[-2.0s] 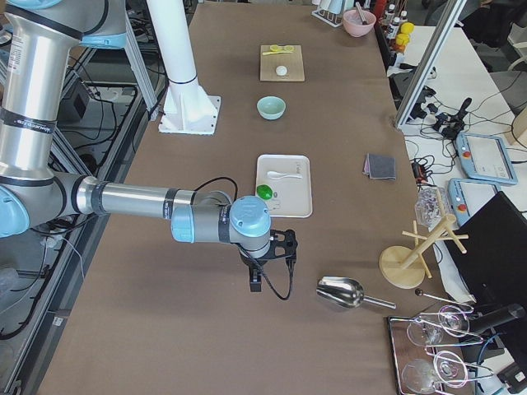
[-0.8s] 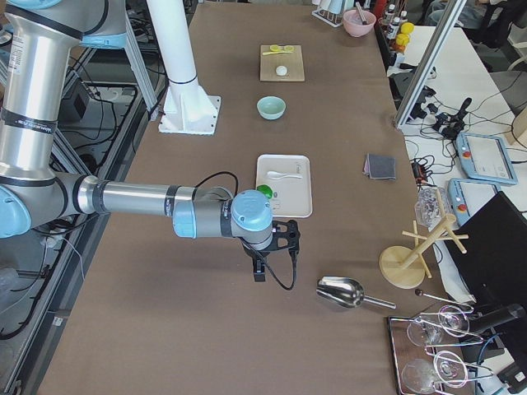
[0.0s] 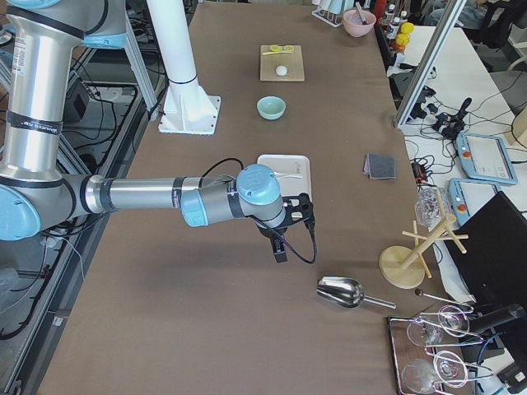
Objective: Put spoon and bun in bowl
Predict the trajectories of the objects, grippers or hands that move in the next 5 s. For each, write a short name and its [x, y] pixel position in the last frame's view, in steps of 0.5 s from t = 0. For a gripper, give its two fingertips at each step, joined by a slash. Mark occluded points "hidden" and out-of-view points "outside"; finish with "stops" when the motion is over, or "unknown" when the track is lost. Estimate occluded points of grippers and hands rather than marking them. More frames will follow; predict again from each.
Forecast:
white spoon: [283, 175] hidden hidden [283, 175] [283, 175] [283, 175] [283, 175] [283, 175] [283, 160] [283, 138] [283, 117]
left gripper: [282, 263]/[280, 253] [292, 242]/[291, 232] [298, 222]/[296, 214] [294, 206]/[293, 198] [291, 194]/[290, 187] [288, 188]/[288, 181] [285, 182]/[285, 176] [285, 180]/[285, 176] [284, 163]/[284, 160] [283, 141]/[284, 138] [282, 119]/[283, 116]

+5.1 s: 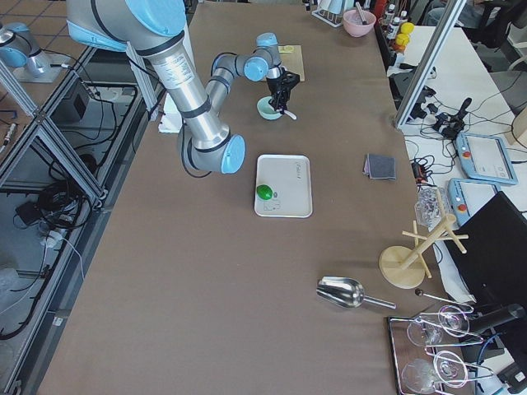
white bun: hidden hidden hidden hidden hidden hidden [281, 73] [279, 78] [278, 83] [274, 90] [269, 100]
left gripper: [282, 114]/[283, 111] [281, 107]/[283, 104] [286, 113]/[287, 109] [294, 125]/[293, 120] [301, 138]/[300, 131] [306, 164]/[305, 157] [308, 189]/[307, 181] [305, 196]/[305, 189] [303, 204]/[302, 196] [301, 211]/[300, 202] [301, 215]/[300, 207]
right gripper: outside outside outside outside [296, 50]/[295, 46] [288, 61]/[288, 57] [281, 73]/[281, 69] [280, 78]/[279, 74] [278, 83]/[278, 79] [275, 90]/[275, 86] [268, 99]/[271, 96]

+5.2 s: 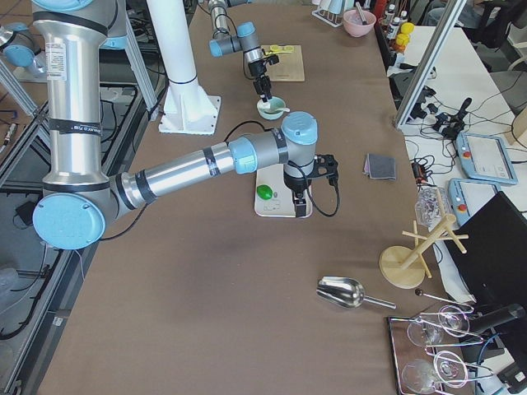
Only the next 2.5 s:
left gripper: [301, 217]/[300, 209] [294, 227]/[293, 218] [286, 237]/[285, 228] [276, 248]/[276, 238] [271, 253]/[272, 243] [268, 255]/[269, 245]
right gripper: [265, 103]/[268, 100] [284, 82]/[288, 77] [298, 56]/[302, 50] [303, 19]/[307, 15] outside outside

